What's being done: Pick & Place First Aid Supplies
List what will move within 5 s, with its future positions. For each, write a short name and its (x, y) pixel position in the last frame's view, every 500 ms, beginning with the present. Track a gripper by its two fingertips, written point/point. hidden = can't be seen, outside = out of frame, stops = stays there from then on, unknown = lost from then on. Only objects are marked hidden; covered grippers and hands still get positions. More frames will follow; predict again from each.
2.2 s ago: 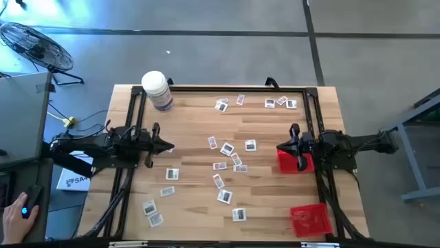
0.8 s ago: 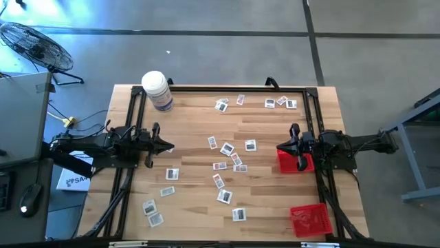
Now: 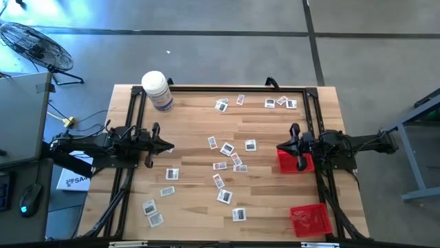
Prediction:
robot's right gripper: (276, 147)/(276, 147) (286, 126)/(286, 126) (278, 127)/(278, 127) (244, 133)/(244, 133) (225, 139)/(225, 137) (242, 142)/(243, 138) (245, 143)/(245, 139) (245, 144)/(246, 141) (247, 143)/(248, 140) (247, 141)/(247, 141) (245, 136)/(245, 136)

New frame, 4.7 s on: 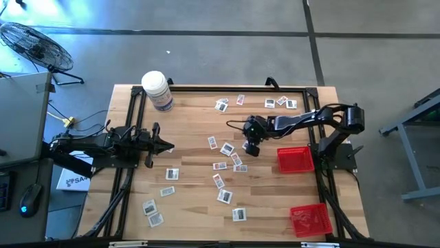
white square packet: (248, 145) (250, 143) (277, 154) (286, 158) (290, 161) stops
white square packet: (227, 149) (227, 149) (227, 149) (227, 149) (227, 149) (227, 149) (227, 149) (227, 149) (226, 149) (230, 147) (245, 145)
robot's right gripper: (245, 139)/(245, 139) (250, 136)/(250, 136) (279, 145)/(279, 145) (292, 155)/(292, 155) (292, 156)/(294, 154) (241, 150)/(242, 147) (225, 160)/(225, 156) (227, 157)/(228, 153) (228, 154)/(228, 153) (228, 151)/(228, 151) (258, 152)/(258, 152)

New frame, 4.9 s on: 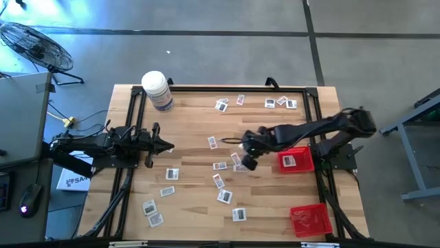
white square packet: (245, 145) hidden hidden (288, 161) stops
robot's right gripper: (248, 151)/(248, 151) (291, 157)/(291, 157) (290, 162)/(290, 161) (289, 158)/(290, 157) (276, 145)/(278, 142) (250, 111)/(252, 109) (265, 108)/(267, 108) (266, 107)/(267, 107) (266, 105)/(266, 105) (262, 105)/(262, 105) (263, 107)/(263, 107)

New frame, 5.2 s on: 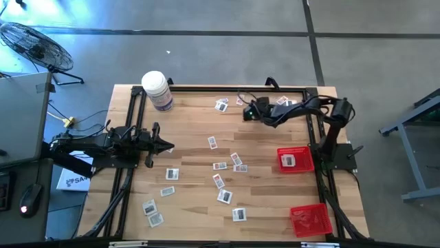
robot's right gripper: (256, 113)/(256, 113) (240, 139)/(241, 139) (230, 148)/(232, 143) (231, 143)/(234, 138) (234, 142)/(236, 139) (235, 139)/(235, 139) (232, 138)/(233, 137) (237, 141)/(239, 137) (236, 141)/(238, 137) (239, 141)/(241, 139) (241, 140)/(241, 140)

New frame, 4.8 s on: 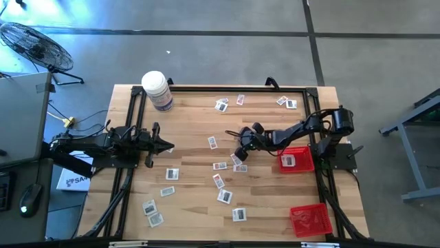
robot's right gripper: (242, 140)/(242, 140) (240, 138)/(240, 138) (238, 138)/(238, 138) (259, 144)/(259, 144) (283, 156)/(283, 156) (281, 156)/(282, 155) (281, 136)/(283, 134) (287, 116)/(289, 116) (286, 113)/(286, 113) (290, 106)/(290, 106) (290, 107)/(290, 107)

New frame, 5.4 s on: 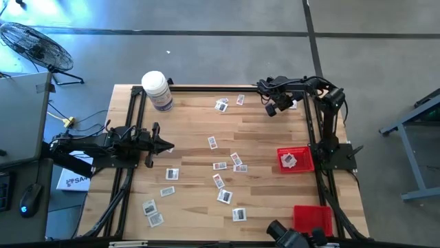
white square packet: (291, 104) (291, 104) (291, 105) (291, 106) (287, 111) (272, 122) (255, 132) hidden hidden hidden hidden
robot's right gripper: (289, 108)/(289, 108) (288, 110)/(288, 110) (289, 110)/(289, 110) (291, 106)/(291, 106) (287, 114)/(287, 114) (270, 125)/(270, 125) (258, 126)/(258, 126) (248, 136)/(249, 136) (251, 143)/(254, 139) (251, 140)/(253, 137) (252, 139)/(252, 139)

